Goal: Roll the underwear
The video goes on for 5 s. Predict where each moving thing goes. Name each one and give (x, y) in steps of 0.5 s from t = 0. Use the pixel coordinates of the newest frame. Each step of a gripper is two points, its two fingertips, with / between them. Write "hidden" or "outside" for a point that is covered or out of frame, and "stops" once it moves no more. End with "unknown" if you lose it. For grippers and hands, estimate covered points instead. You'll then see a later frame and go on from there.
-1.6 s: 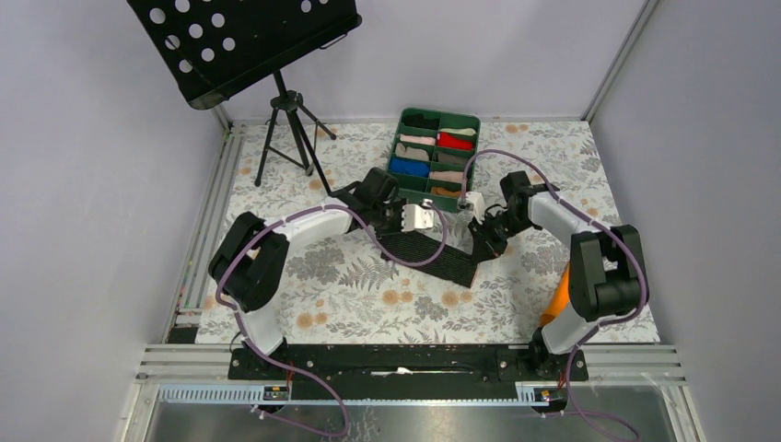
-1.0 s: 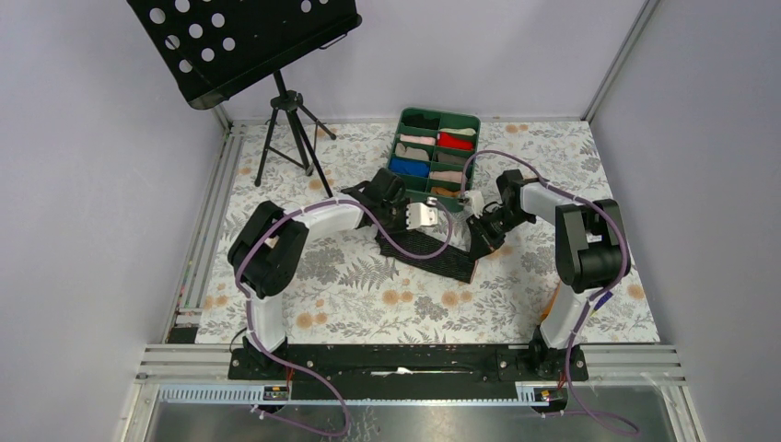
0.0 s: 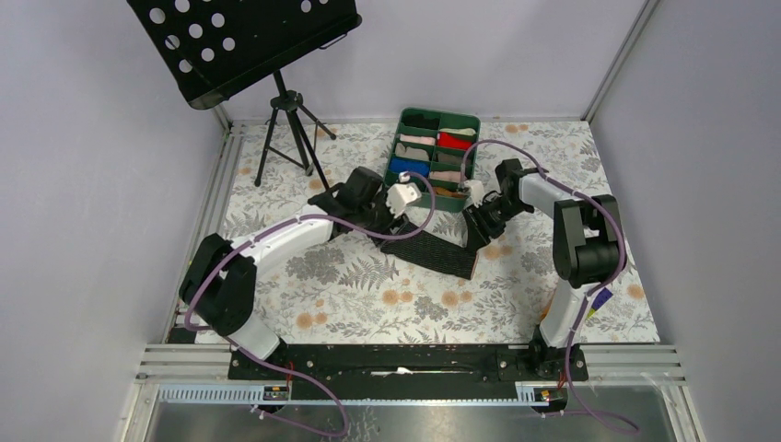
black striped underwear: (428, 253) (426, 257) (424, 261) (423, 260) (423, 259) (425, 268) stops
robot's left gripper: (388, 224)/(396, 238) (379, 243)/(387, 256) (386, 244)/(395, 256) (404, 230)/(416, 239) (418, 227)/(425, 239) (434, 252)/(431, 267) (416, 185)/(426, 203) (376, 226)/(395, 238) (335, 207)/(361, 212) (339, 210)/(360, 219) (351, 226)/(364, 245)
robot's right gripper: (468, 250)/(475, 245) (455, 277)/(458, 275) (461, 263)/(469, 260) (468, 252)/(477, 246) (476, 226)/(489, 218) (481, 227)/(496, 219) (478, 260)/(487, 244) (457, 319)/(450, 300) (445, 332)/(435, 312) (447, 336)/(437, 320) (435, 314)/(435, 314)

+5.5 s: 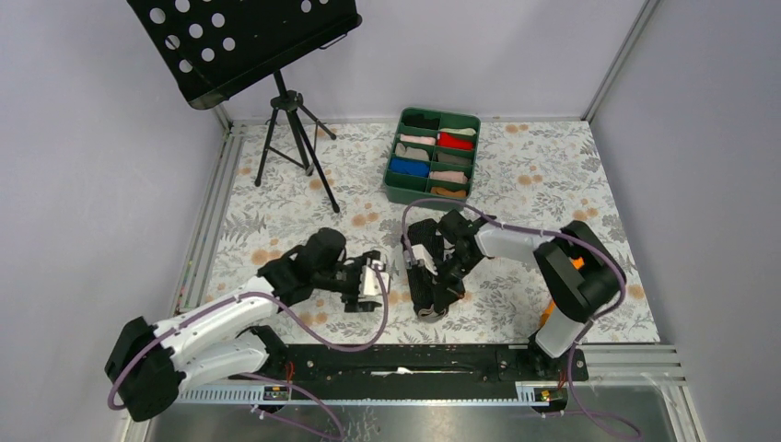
black striped underwear: (426, 270) (427, 268) (427, 265) (427, 262) (426, 255) stops
robot's left gripper: (385, 274)/(382, 304) (418, 291)/(412, 318) (431, 305)/(428, 326) (429, 304)/(429, 307) (425, 289)/(426, 292) (425, 284)/(425, 285) (425, 283)/(425, 282) (424, 282)/(424, 282) (392, 250)/(397, 252) (373, 247)/(379, 270) (416, 267)/(414, 287)
robot's right gripper: (435, 309)/(435, 309) (437, 306)/(437, 306) (437, 306)/(437, 306) (437, 302)/(437, 300) (467, 244)/(474, 229) (454, 283)/(454, 280) (432, 295)/(429, 285) (431, 291)/(428, 277) (430, 291)/(429, 289) stops

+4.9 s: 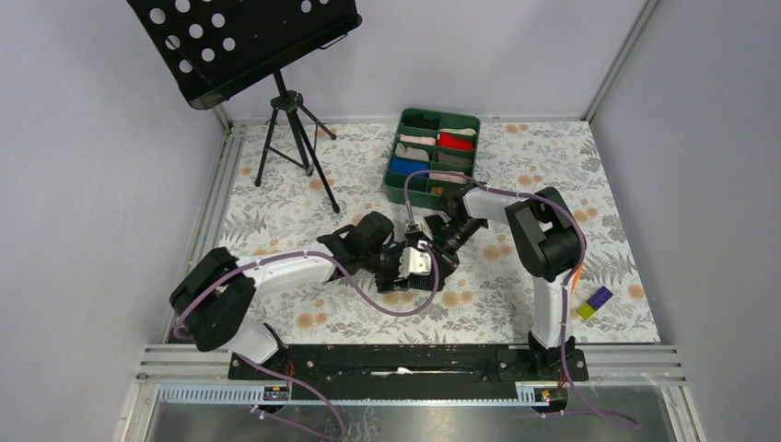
robot's left gripper: (410, 267)/(408, 288) (424, 269)/(424, 286) (425, 280)/(425, 281) (423, 281)/(423, 282) (424, 282)/(424, 283) (425, 277)/(425, 278) (423, 280)/(424, 280) (425, 275)/(425, 275) (426, 275)/(426, 275) (425, 275)/(427, 275) (405, 237)/(409, 241)
robot's right gripper: (431, 286)/(430, 285) (430, 285)/(430, 284) (428, 283)/(430, 279) (431, 263)/(434, 260) (437, 255)/(440, 253) (434, 252)/(438, 250) (458, 196)/(463, 191) (459, 258)/(462, 244) (433, 283)/(430, 265) (431, 284)/(428, 273) (428, 278)/(428, 277)

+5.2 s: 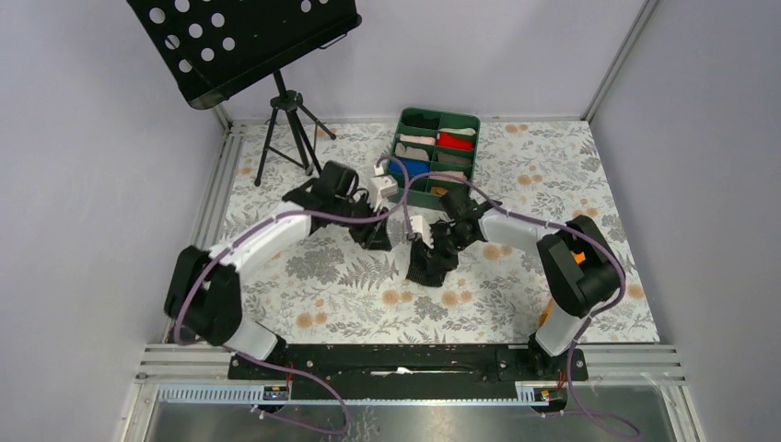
black striped underwear: (428, 259) (431, 258) (431, 258) (430, 257) (426, 256) (418, 262) (417, 266) stops
robot's left gripper: (386, 239)/(392, 247) (411, 254)/(410, 274) (424, 261)/(420, 281) (424, 272)/(422, 277) (418, 272)/(417, 277) (413, 279)/(412, 284) (415, 286)/(415, 289) (416, 285)/(417, 284) (417, 285)/(418, 284) (415, 284)/(417, 283) (381, 220)/(388, 222)
robot's right gripper: (428, 274)/(428, 273) (429, 271)/(429, 270) (429, 271)/(430, 270) (430, 271)/(432, 267) (448, 258)/(454, 253) (438, 250)/(443, 247) (488, 185)/(499, 177) (466, 278)/(468, 265) (430, 290)/(427, 269) (423, 283)/(423, 281) (420, 286)/(420, 284)

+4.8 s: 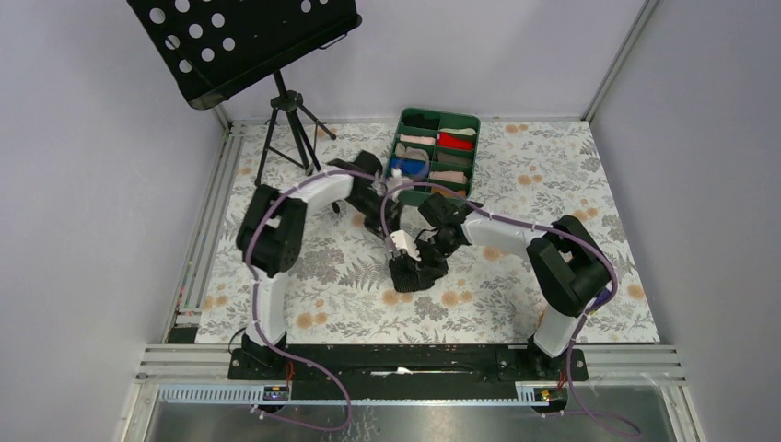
robot's left gripper: (395, 245)/(400, 247) (359, 217)/(369, 221) (389, 243)/(394, 261) (410, 262)/(410, 282) (416, 272)/(416, 274) (418, 271)/(418, 272) (421, 266)/(421, 266) (421, 265)/(421, 265) (420, 265)/(421, 265) (398, 232)/(402, 235) (377, 219)/(385, 248)
robot's right gripper: (420, 283)/(419, 281) (419, 282)/(419, 281) (420, 277)/(420, 276) (420, 276)/(420, 275) (422, 273)/(423, 272) (461, 194)/(467, 184) (468, 255)/(475, 240) (431, 283)/(427, 260) (426, 270)/(424, 264) stops

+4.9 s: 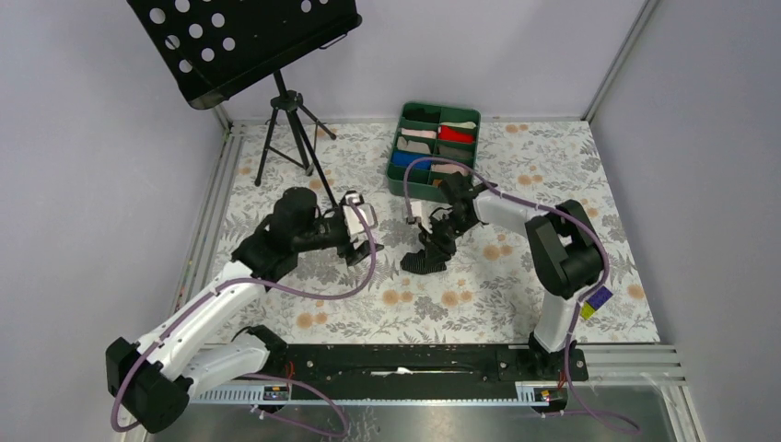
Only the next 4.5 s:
black striped underwear: (423, 261) (427, 265) (428, 267) (432, 270) (438, 272) (439, 276) (439, 276) (437, 274) (445, 227) (453, 179)
robot's left gripper: (375, 217)/(384, 246) (408, 251)/(409, 278) (418, 267)/(418, 272) (422, 268)/(422, 273) (428, 270)/(429, 273) (430, 276)/(431, 279) (429, 279)/(430, 281) (418, 270)/(422, 272) (375, 251)/(390, 268) (359, 250)/(377, 269)
robot's right gripper: (426, 267)/(426, 262) (428, 271)/(428, 268) (429, 272)/(429, 269) (476, 200)/(484, 188) (498, 266)/(505, 252) (458, 286)/(456, 263) (444, 295)/(437, 269) (434, 275)/(433, 273) (451, 242)/(450, 236) (452, 169)/(453, 164)

